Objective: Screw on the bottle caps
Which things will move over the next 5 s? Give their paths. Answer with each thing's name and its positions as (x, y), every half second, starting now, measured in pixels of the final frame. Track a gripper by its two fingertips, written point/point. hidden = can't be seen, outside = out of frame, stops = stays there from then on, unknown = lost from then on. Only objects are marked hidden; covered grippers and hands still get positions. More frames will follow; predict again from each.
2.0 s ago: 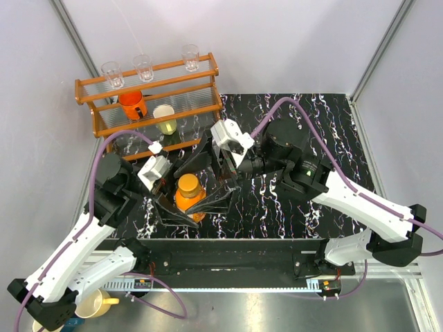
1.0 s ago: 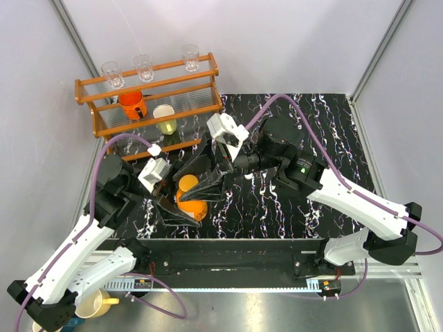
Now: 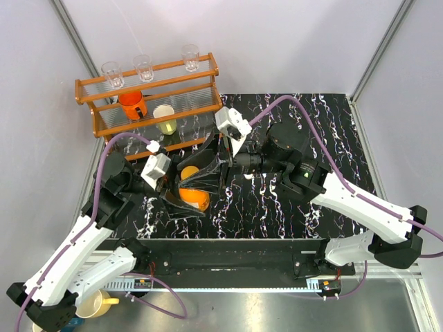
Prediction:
orange juice bottle: (194, 190) (194, 184) (194, 188) (187, 207) (186, 207) (187, 206) (192, 178) (191, 165) (190, 165) (191, 180) (190, 195)
robot's left gripper: (212, 192)/(206, 213) (211, 181)/(209, 202) (211, 189)/(207, 210) (207, 210)/(195, 230) (207, 211)/(194, 232) (208, 209)/(196, 230) (208, 173)/(211, 192) (202, 164)/(209, 181) (201, 164)/(208, 181) (207, 178)/(208, 198) (209, 198)/(201, 219)
robot's right gripper: (178, 181)/(178, 166) (177, 170)/(179, 157) (190, 172)/(197, 142) (189, 202)/(180, 169) (182, 206)/(171, 185) (179, 204)/(172, 189) (171, 174)/(176, 153) (174, 153)/(186, 141) (175, 153)/(186, 142) (173, 167)/(181, 154) (179, 187)/(180, 171)

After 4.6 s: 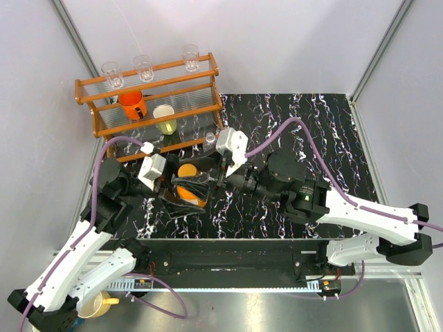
orange juice bottle: (192, 187) (189, 198) (190, 200) (188, 204) (187, 205) (185, 207) (190, 185) (193, 165) (191, 167) (190, 167) (191, 173)
robot's left gripper: (209, 187)/(205, 209) (208, 202)/(199, 223) (208, 205)/(198, 225) (206, 209)/(195, 229) (206, 209)/(195, 230) (205, 209)/(194, 230) (209, 180)/(209, 200) (204, 166)/(210, 182) (202, 165)/(208, 183) (201, 165)/(207, 182) (202, 170)/(207, 188)
robot's right gripper: (173, 177)/(179, 162) (177, 192)/(177, 176) (183, 192)/(179, 178) (182, 199)/(173, 186) (183, 199)/(172, 187) (188, 187)/(175, 160) (198, 166)/(203, 136) (180, 167)/(188, 144) (179, 157)/(184, 144) (176, 156)/(180, 143) (174, 161)/(177, 149)

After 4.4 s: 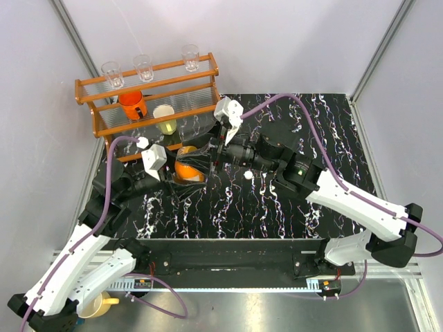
orange juice bottle: (190, 166) (191, 172) (193, 178) (194, 181) (195, 181) (195, 180) (195, 181) (195, 181) (194, 180) (193, 182) (190, 189)
robot's left gripper: (201, 165)/(207, 182) (201, 167)/(207, 186) (205, 180)/(208, 198) stops
robot's right gripper: (177, 156)/(182, 144) (174, 159)/(178, 147) (170, 169)/(173, 158) (176, 173)/(179, 163) (178, 173)/(181, 162) (183, 169)/(186, 159) (180, 170)/(183, 160) (179, 171)/(182, 161) (182, 177)/(186, 164) (181, 181)/(188, 159) (204, 184)/(207, 153)

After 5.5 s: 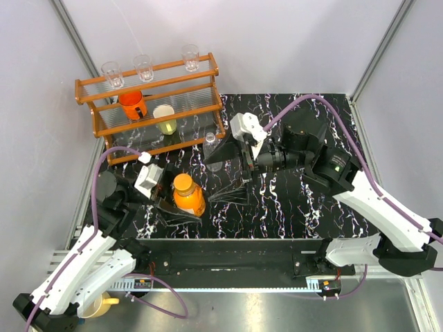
robot's right gripper: (208, 197)/(204, 162) (191, 193)/(183, 160) (190, 194)/(178, 164) (185, 197)/(174, 172) (183, 196)/(175, 177) (181, 192)/(175, 177) (179, 192)/(174, 179) (179, 190)/(175, 178) (181, 194)/(177, 168) (190, 193)/(184, 161) (185, 192)/(179, 164)

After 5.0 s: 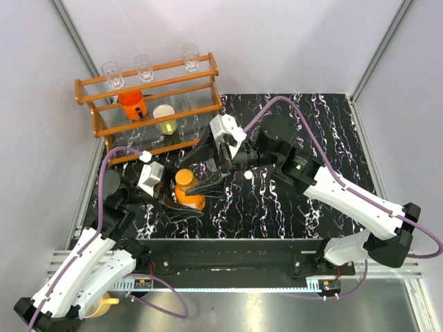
robot's right gripper: (185, 192)/(179, 164) (182, 189)/(178, 169) (181, 189)/(177, 168) (181, 187)/(176, 167) (181, 189)/(176, 165) (180, 187)/(176, 167) stops

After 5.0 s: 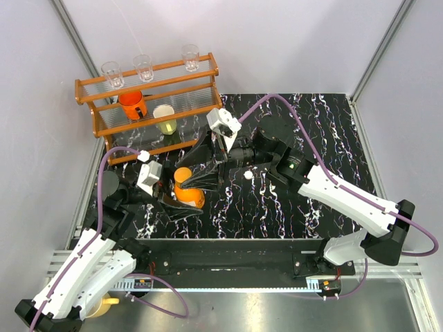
robot's left gripper: (205, 189)/(204, 208) (205, 189)/(203, 209) (205, 190)/(203, 210) (205, 190)/(204, 209) (205, 189)/(203, 209) (205, 189)/(203, 209) (205, 189)/(203, 209) (205, 189)/(203, 209) (204, 189)/(203, 209) (204, 187)/(204, 207) (202, 179)/(205, 197)
robot's right gripper: (181, 185)/(177, 164) (180, 186)/(177, 163) (178, 183)/(175, 162) (179, 183)/(176, 159) (180, 182)/(178, 154) (184, 190)/(177, 162) (180, 189)/(175, 164) (178, 187)/(174, 170) (175, 183)/(171, 171) (176, 183)/(174, 172) (177, 173)/(177, 162)

